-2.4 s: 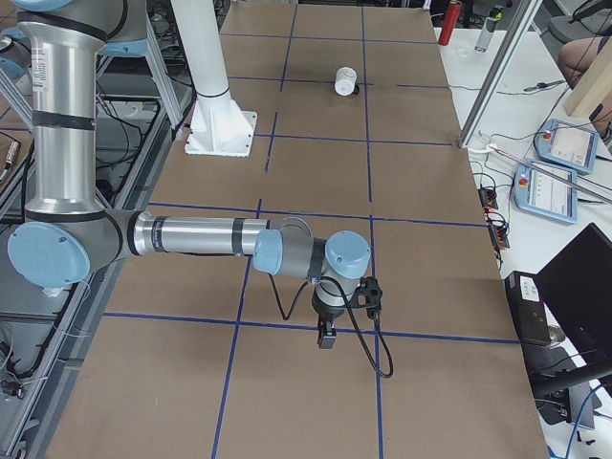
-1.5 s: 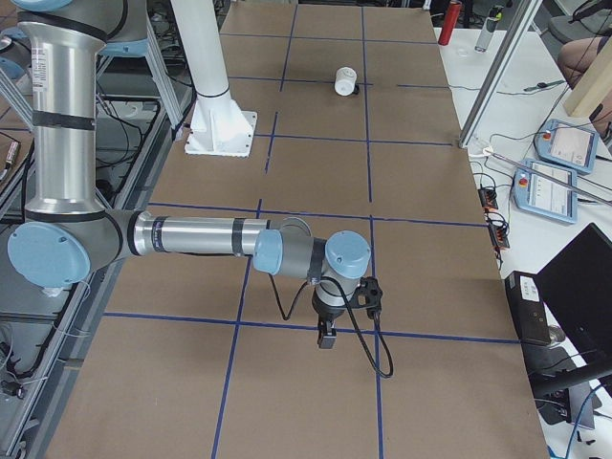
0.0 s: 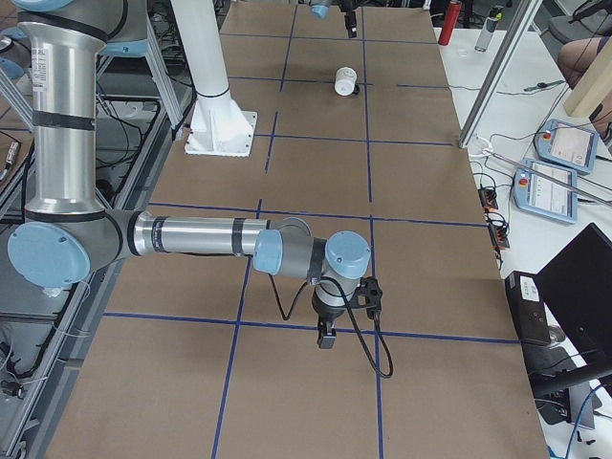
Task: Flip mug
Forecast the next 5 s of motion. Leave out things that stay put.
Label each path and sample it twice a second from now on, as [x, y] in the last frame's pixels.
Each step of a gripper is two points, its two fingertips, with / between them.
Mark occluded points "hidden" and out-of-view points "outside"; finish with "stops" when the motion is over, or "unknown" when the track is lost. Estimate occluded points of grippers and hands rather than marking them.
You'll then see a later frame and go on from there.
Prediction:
white mug with black handle: [346, 81] [346, 81] [346, 81] [346, 81] [346, 81] [346, 81] [346, 81] [347, 81] [348, 82] [351, 91] [354, 101]
right gripper: [355, 35]/[351, 38] [354, 42]/[349, 47] [353, 48]/[347, 56] [352, 52]/[345, 60] [352, 55]/[344, 64] [351, 59]/[342, 69] [349, 66]/[345, 71] [350, 69]/[346, 72] [351, 73]/[348, 75] [354, 84]/[352, 85] [358, 95]/[356, 95]

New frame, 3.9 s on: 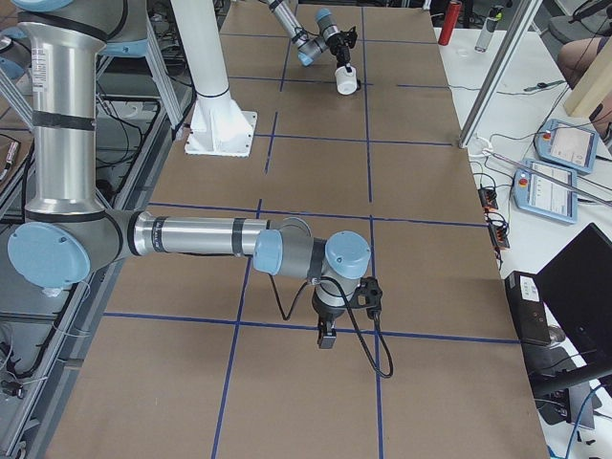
white mug with black handle: [347, 80] [350, 90] [353, 99] [356, 108] [350, 118] [347, 124] [347, 126] stops
right gripper: [350, 71]/[347, 73] [354, 82]/[351, 83] [357, 93]/[355, 93] [361, 104]/[359, 104] [356, 119]/[354, 116] [353, 127]/[352, 123] [353, 130]/[352, 126] [353, 132]/[352, 128] stops

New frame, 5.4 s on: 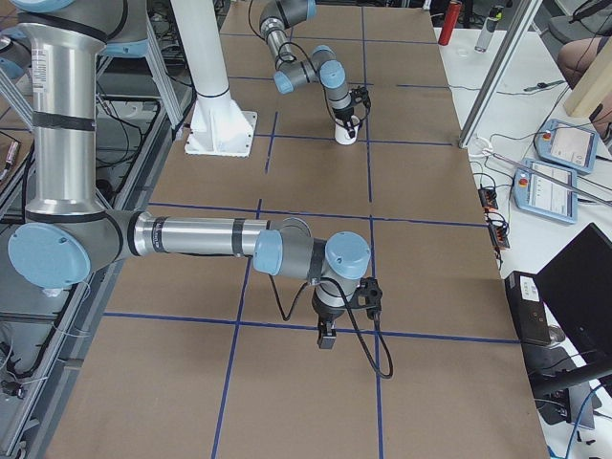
right gripper: [353, 137]/[353, 128] [359, 122]/[359, 116] [365, 106]/[365, 103] [366, 68]/[366, 65] outside outside outside outside outside outside outside

